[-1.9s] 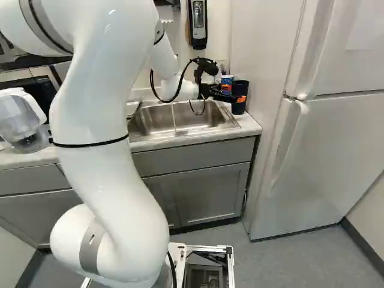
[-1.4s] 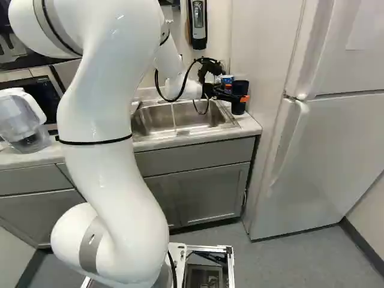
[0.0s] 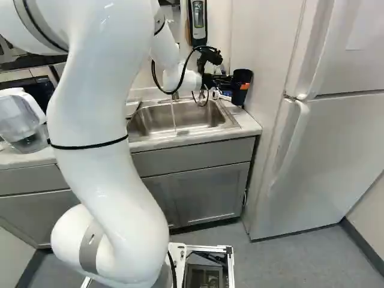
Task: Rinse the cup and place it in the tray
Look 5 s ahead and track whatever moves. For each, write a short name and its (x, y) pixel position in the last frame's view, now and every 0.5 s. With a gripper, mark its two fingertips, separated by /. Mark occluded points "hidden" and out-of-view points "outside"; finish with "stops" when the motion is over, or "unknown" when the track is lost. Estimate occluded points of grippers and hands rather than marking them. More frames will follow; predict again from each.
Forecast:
dark blue cup: (241, 87) (234, 77) (226, 66) (218, 58) (214, 58) (209, 61) (206, 66) (203, 71) (202, 75) (201, 77) (201, 79)
black gripper with orange tips: (248, 86)/(242, 80) (242, 75)/(235, 71) (235, 66)/(225, 61) (226, 59)/(215, 55) (220, 58)/(209, 55) (215, 59)/(203, 58) (212, 64)/(200, 64) (209, 70)/(197, 69) (208, 74)/(196, 74) (207, 76)/(195, 76) (207, 78)/(195, 78)

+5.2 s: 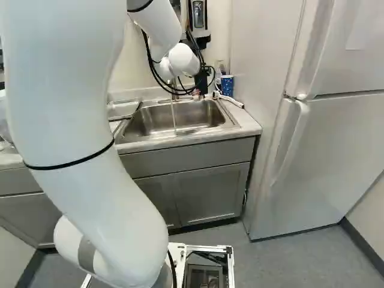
dark blue cup: (201, 79) (200, 84) (198, 90) (196, 95) (194, 99) (190, 103) (187, 106) (180, 107) (175, 108) stops
black gripper with orange tips: (207, 78)/(195, 78) (206, 83)/(194, 83) (204, 88)/(192, 88) (202, 93)/(190, 93) (200, 97)/(188, 98) (196, 101)/(184, 101) (193, 104)/(181, 104) (186, 104)/(174, 105) (181, 105)/(169, 106) stops

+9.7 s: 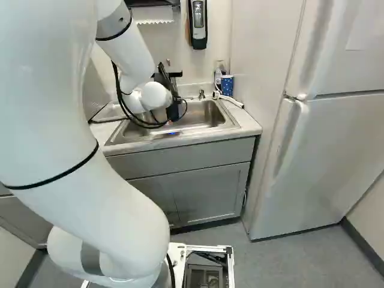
dark blue cup: (172, 109) (164, 110) (157, 112) (154, 106) (149, 100) (144, 92) (140, 87) (137, 86) (136, 85) (137, 84) (138, 83)
black gripper with orange tips: (178, 106)/(166, 107) (171, 107)/(158, 108) (164, 109)/(151, 110) (161, 104)/(148, 105) (156, 97)/(143, 99) (151, 89)/(138, 91) (147, 85)/(134, 86) (144, 85)/(131, 85) (143, 87)/(131, 83) (142, 87)/(132, 80) (142, 87)/(135, 77)

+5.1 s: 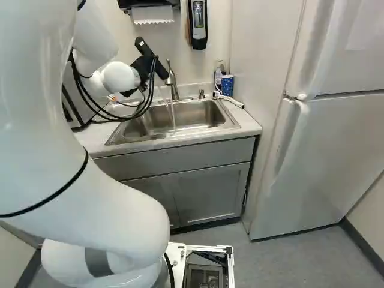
black gripper with orange tips: (142, 87)/(135, 76) (142, 86)/(138, 74) (141, 85)/(140, 72) (140, 83)/(143, 70) (140, 82)/(146, 70) (140, 82)/(146, 70) (141, 84)/(143, 71) (142, 85)/(140, 72) (143, 86)/(138, 73) (144, 86)/(136, 76) (145, 86)/(135, 78)

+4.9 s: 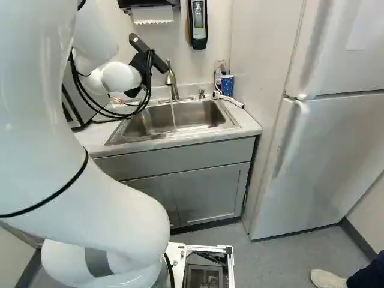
dark blue cup: (139, 83) (139, 83) (140, 84) (141, 84) (140, 83) (135, 83) (129, 84) (125, 86) (120, 87) (121, 89) (120, 92)
black gripper with orange tips: (145, 86)/(135, 77) (146, 85)/(134, 80) (147, 84)/(134, 82) (148, 82)/(135, 83) (147, 81)/(134, 84) (142, 81)/(129, 84) (136, 82)/(123, 85) (132, 83)/(119, 86) (127, 85)/(114, 88) (128, 87)/(115, 90) (126, 90)/(114, 93)

